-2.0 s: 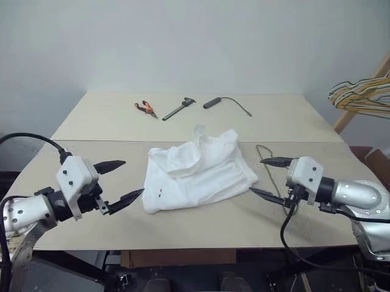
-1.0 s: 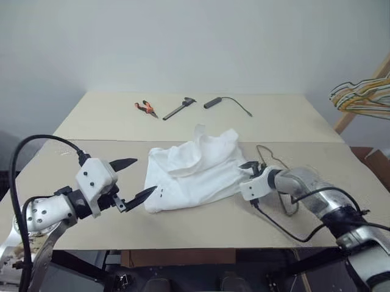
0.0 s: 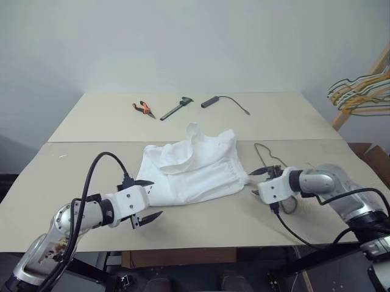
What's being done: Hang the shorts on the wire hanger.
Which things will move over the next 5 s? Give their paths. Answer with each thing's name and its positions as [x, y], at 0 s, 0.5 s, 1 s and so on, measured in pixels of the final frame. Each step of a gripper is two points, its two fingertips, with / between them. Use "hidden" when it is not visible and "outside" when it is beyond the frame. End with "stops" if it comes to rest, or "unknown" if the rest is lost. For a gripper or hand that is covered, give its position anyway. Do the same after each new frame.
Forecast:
white shorts: [193, 170] [193, 170] [193, 170] [191, 165] [188, 105] [196, 87] [195, 127] [184, 162] [180, 185] [181, 194] [181, 194]
green wire hanger: [282, 172] [282, 172] [282, 172] [281, 172] [280, 170] [279, 168] [272, 165] [269, 166] [272, 167] [276, 169] [278, 169]
left gripper: [154, 183]/[163, 211] [151, 184]/[160, 212] [138, 187]/[144, 213] [152, 181]/[154, 186] [145, 83]/[146, 87] [147, 63]/[148, 67] [149, 130]/[149, 134] [140, 201]/[140, 205] [136, 239]/[133, 252] [136, 209]/[133, 236] [151, 158]/[157, 184]
right gripper: [248, 175]/[252, 192] [240, 173]/[244, 185] [241, 177]/[243, 182] [238, 173]/[239, 178] [237, 80]/[236, 83] [256, 62]/[255, 66] [251, 113]/[250, 117] [242, 166]/[243, 171] [249, 194]/[251, 204] [268, 198]/[267, 213] [288, 190]/[284, 200]

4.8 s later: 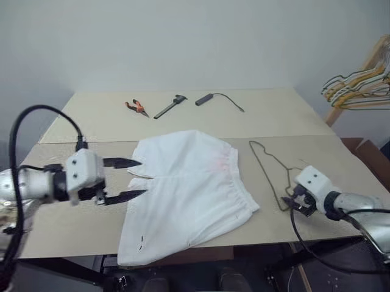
white shorts: [181, 194] [182, 194] [177, 196] [170, 198] [166, 200] [167, 199] [171, 198] [175, 196] [179, 195] stops
green wire hanger: [277, 169] [280, 170] [242, 143] [222, 136] [216, 134] [215, 133] [216, 137] [218, 142] [227, 148] [247, 158] [271, 169]
left gripper: [143, 163]/[147, 190] [163, 151]/[172, 176] [172, 112]/[181, 134] [181, 113]/[190, 134] [189, 143]/[195, 163] [190, 158]/[194, 171] [187, 159]/[190, 168] [184, 159]/[186, 164] [178, 155]/[182, 162] [167, 142]/[175, 159] [163, 137]/[174, 163]
right gripper: [286, 188]/[281, 198] [289, 192]/[289, 201] [271, 147]/[271, 152] [257, 130]/[257, 133] [252, 125]/[252, 128] [250, 124]/[249, 131] [247, 132]/[247, 145] [245, 139]/[245, 160] [249, 157]/[250, 175] [265, 181]/[265, 191] [284, 203]/[282, 206]

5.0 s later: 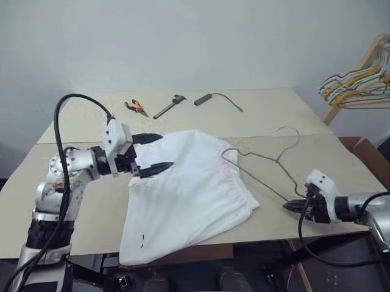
white shorts: [182, 193] [182, 194] [182, 194] [181, 194] [180, 194] [181, 194] [184, 192] [186, 186] [185, 180] [176, 186] [173, 188]
green wire hanger: [271, 169] [266, 169] [262, 169] [255, 169] [253, 166] [254, 161] [255, 155] [246, 140] [226, 124] [206, 134] [203, 139]
left gripper: [163, 137]/[174, 163] [168, 141]/[178, 168] [172, 144]/[182, 172] [173, 148]/[183, 177] [172, 151]/[182, 180] [172, 153]/[182, 182] [173, 154]/[183, 183] [171, 148]/[182, 178] [161, 127]/[168, 159] [153, 117]/[156, 148] [163, 137]/[167, 153]
right gripper: [284, 203]/[282, 206] [276, 204]/[275, 207] [269, 206]/[267, 208] [261, 205]/[260, 207] [261, 202]/[259, 204] [260, 196]/[259, 198] [258, 187]/[257, 190] [253, 172]/[251, 175] [244, 158]/[242, 162] [235, 165]/[233, 169] [235, 165]/[233, 169]

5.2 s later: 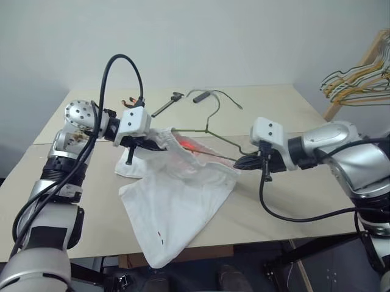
white shorts: [172, 189] [170, 187] [168, 188] [166, 189] [166, 188] [166, 188] [172, 189] [180, 190] [183, 191] stops
green wire hanger: [203, 139] [199, 126] [197, 126] [194, 127] [193, 127] [193, 127] [189, 131] [187, 138] [184, 140] [181, 141] [181, 143]
left gripper: [165, 145]/[167, 150] [165, 146]/[167, 150] [164, 149]/[167, 152] [161, 150]/[164, 154] [161, 150]/[163, 154] [160, 150]/[163, 153] [157, 153]/[159, 156] [155, 156]/[157, 159] [154, 159]/[156, 162] [152, 162]/[154, 164] [151, 164]/[153, 166]
right gripper: [236, 163]/[233, 167] [256, 170]/[245, 179] [234, 173]/[228, 181] [218, 172]/[220, 176] [214, 171]/[214, 174] [209, 169]/[209, 172] [221, 162]/[221, 165] [231, 160]/[231, 162] [235, 159]/[234, 161] stops

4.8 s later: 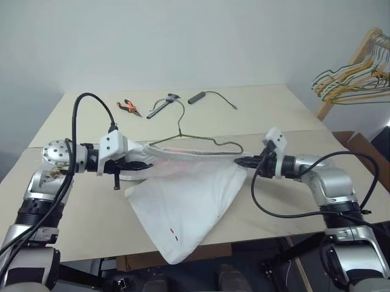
white shorts: [183, 192] [183, 193] [186, 193] [192, 184] [196, 179] [197, 179] [197, 180] [198, 181] [205, 183] [235, 182] [298, 169]
green wire hanger: [181, 143] [180, 144] [182, 154] [185, 150] [189, 145] [190, 144] [193, 144] [196, 144] [211, 143] [264, 139] [347, 133]
left gripper: [152, 163]/[154, 165] [151, 164]/[153, 167] [149, 169]/[151, 171] [153, 163]/[155, 166] [157, 161]/[160, 164] [158, 160]/[161, 163] [161, 158]/[163, 161] [163, 159]/[165, 162] [161, 138]/[164, 152] [172, 93]/[186, 113] [198, 79]/[217, 101]
right gripper: [235, 159]/[234, 162] [235, 160]/[234, 162] [237, 158]/[237, 160] [234, 160]/[233, 163] [228, 160]/[227, 164] [239, 137]/[234, 154] [238, 133]/[234, 155] [230, 149]/[228, 160] [243, 164]/[241, 168] [279, 176]/[278, 179] [343, 169]/[342, 173]

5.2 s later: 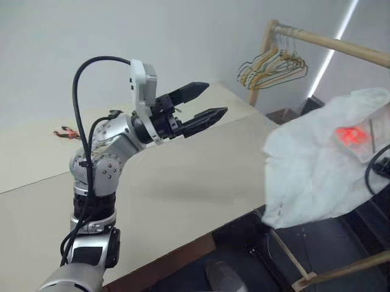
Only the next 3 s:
white shorts: [329, 161] [356, 167] [364, 179] [360, 213] [354, 226] [349, 243] [352, 263]
left gripper: [210, 85]/[228, 108] [213, 85]/[231, 111] [210, 87]/[228, 115] [209, 87]/[227, 116] [189, 109]/[206, 136] [164, 134]/[180, 161] [154, 150]/[169, 176]
right gripper: [373, 162]/[372, 167] outside outside outside outside [244, 139]/[233, 164] [241, 143]/[231, 167]

